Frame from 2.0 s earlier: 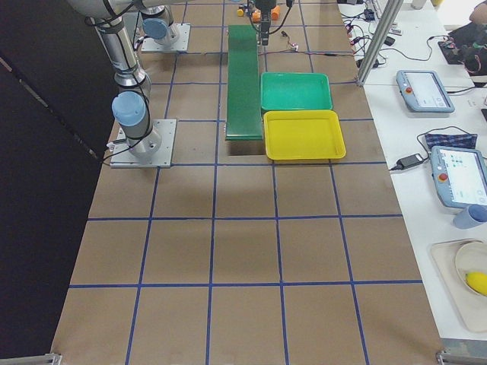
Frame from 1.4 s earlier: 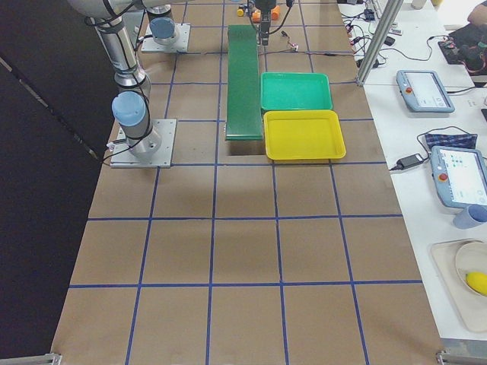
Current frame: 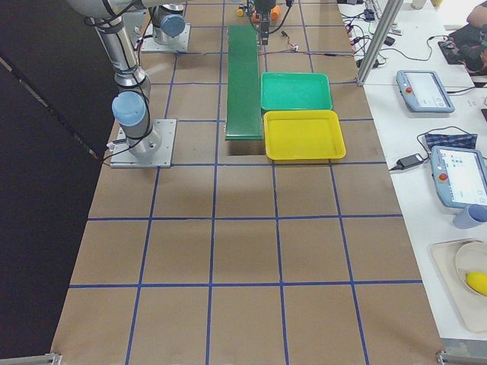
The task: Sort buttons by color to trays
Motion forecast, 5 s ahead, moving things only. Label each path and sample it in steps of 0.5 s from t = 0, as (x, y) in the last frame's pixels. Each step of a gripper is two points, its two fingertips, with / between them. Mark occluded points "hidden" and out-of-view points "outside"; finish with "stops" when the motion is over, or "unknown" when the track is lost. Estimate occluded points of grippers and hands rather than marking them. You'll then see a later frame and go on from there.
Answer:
orange cylinder: (256, 15) (256, 15) (256, 15) (251, 19) (246, 22) (243, 27) (240, 33) (240, 34) (240, 36) stops
robot's left gripper: (254, 13)/(255, 20) (254, 17)/(254, 23) (255, 16)/(255, 20) (255, 8)/(252, 12) (246, 18)/(240, 21) (240, 28)/(233, 29) (248, 24)/(235, 24) (255, 6)/(242, 9) (256, 2)/(245, 6) (256, 9)/(248, 14) (255, 10)/(248, 16)

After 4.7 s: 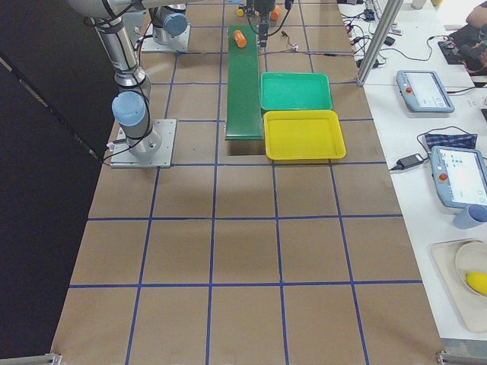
orange cylinder: (240, 39) (240, 40) (240, 42) (241, 44) (242, 46) (243, 48) (243, 49) (243, 51) (243, 53) (243, 55) (243, 57)
yellow push button with blue-grey body: (249, 11) (249, 11) (249, 11) (247, 14) (244, 19) (243, 26) (243, 35) (243, 37) (243, 39) stops
robot's left gripper: (256, 10)/(248, 15) (254, 10)/(248, 16) (251, 13)/(248, 16) (250, 11)/(247, 13) (245, 17)/(244, 20) (240, 30)/(239, 34) (242, 30)/(241, 37) (252, 13)/(251, 21) outside/(248, 6) stops

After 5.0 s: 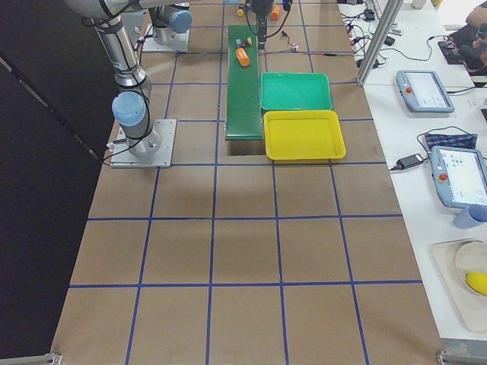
orange cylinder: (243, 57) (243, 59) (243, 61) (243, 64) (243, 66) (243, 68) (243, 70) (243, 73) (243, 75) (243, 77) (243, 80)
yellow push button with blue-grey body: (243, 42) (243, 44) (243, 46) (243, 48) (243, 50) (243, 52) (243, 54) (243, 57) (243, 59) (243, 62) (243, 64)
robot's left gripper: outside/(247, 6) (253, 3)/(247, 9) (252, 5)/(246, 11) (252, 2)/(246, 8) (251, 3)/(245, 8) (251, 5)/(245, 10) (251, 6)/(245, 10) (252, 1)/(247, 5) (254, 10)/(251, 16) (245, 27)/(245, 34) (243, 31)/(243, 39)

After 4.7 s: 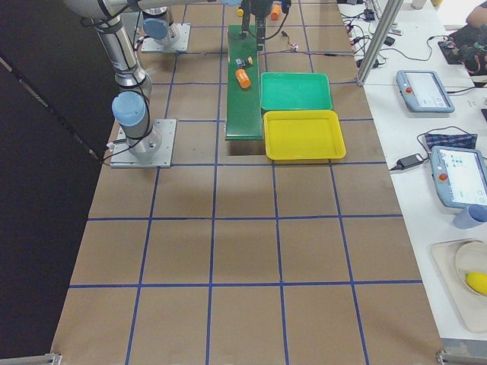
orange cylinder: (243, 78) (243, 81) (243, 84) (243, 86) (243, 89) (243, 91) (243, 94) (243, 96) (243, 99) (243, 102) (243, 104)
yellow push button with blue-grey body: (243, 62) (243, 65) (243, 67) (244, 70) (244, 72) (244, 74) (244, 77) (244, 79) (244, 82) (244, 84) (244, 86)
green push button: (244, 33) (244, 38) (244, 42) (244, 45) (244, 47) (244, 49) (244, 51) (244, 53) (244, 55) (244, 57) (245, 59)
robot's left gripper: (242, 30)/(242, 37) (244, 29)/(245, 37) (248, 11)/(249, 19) (243, 2)/(242, 8) (241, 2)/(238, 8) (241, 4)/(238, 10) (241, 7)/(238, 13) (241, 9)/(238, 14) (241, 6)/(239, 11) (244, 5)/(244, 10) (244, 21)/(245, 27)

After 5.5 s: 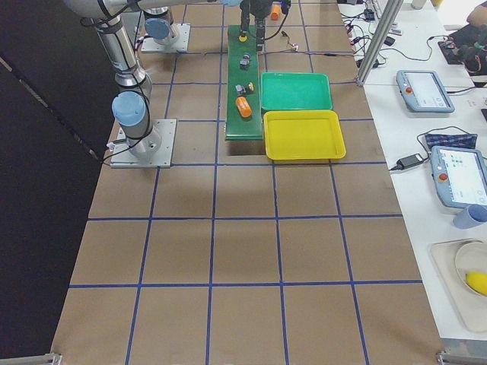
orange cylinder: (243, 107) (243, 110) (243, 113) (243, 116) (243, 119) (243, 122) (244, 126) (244, 129) (244, 140) (247, 152) (252, 157)
yellow push button with blue-grey body: (244, 89) (244, 92) (244, 94) (244, 97) (244, 100) (244, 102) (245, 105) (251, 103) (270, 108) (285, 117) (285, 125)
yellow push button with black body: (243, 36) hidden hidden hidden hidden (248, 49) hidden hidden hidden hidden hidden
dark push button: hidden hidden (265, 11) (265, 11) (265, 11) (265, 11) (263, 11) (264, 10) (262, 9) (258, 12) (253, 20)
robot's left gripper: (241, 31)/(242, 38) (248, 27)/(249, 35) (256, 14)/(257, 22) outside/(261, 6) outside/(263, 5) (267, 4)/(261, 9) (264, 10)/(258, 15) (265, 11)/(259, 15) (263, 6)/(259, 11) (255, 9)/(254, 14) (247, 23)/(247, 30)
robot's right gripper: (259, 36)/(259, 50) (258, 36)/(259, 51) (251, 46)/(252, 61) (241, 78)/(241, 92) (239, 90)/(239, 104) (238, 93)/(238, 107) (239, 99)/(240, 112) (243, 104)/(244, 110) (266, 105)/(267, 111) (285, 118)/(286, 125) (283, 117)/(284, 130)

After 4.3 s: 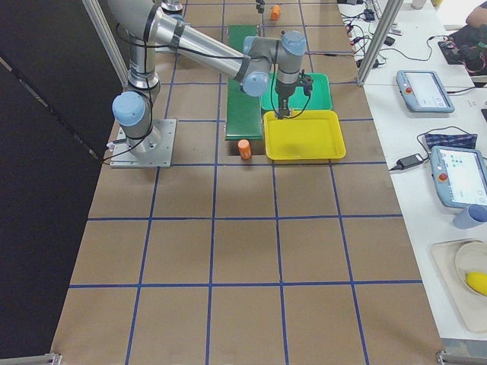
orange cylinder: (244, 149) (249, 154) (254, 159) (259, 164) stops
yellow push button with blue-grey body: (285, 113) (285, 121) (286, 129) (286, 137) stops
green push button: hidden hidden hidden hidden hidden (245, 101) (245, 102) (245, 103) (256, 102) (269, 100) (282, 98)
dark push button: (260, 8) (256, 16) (251, 24) (246, 32) hidden hidden hidden hidden hidden hidden hidden
robot's left gripper: (258, 7)/(256, 12) (252, 15)/(252, 21) (243, 30)/(243, 37) (243, 32)/(243, 39) (254, 21)/(255, 28) (268, 3)/(266, 11) (277, 0)/(274, 8) (278, 5)/(273, 11) stops
robot's right gripper: (280, 112)/(280, 118) (285, 119)/(286, 129) (276, 113)/(279, 128) (243, 109)/(251, 123) (232, 108)/(249, 116) (237, 110)/(255, 115) (236, 107)/(254, 110) (237, 106)/(252, 108) (246, 104)/(254, 105) (273, 92)/(282, 92) (279, 87)/(291, 86)

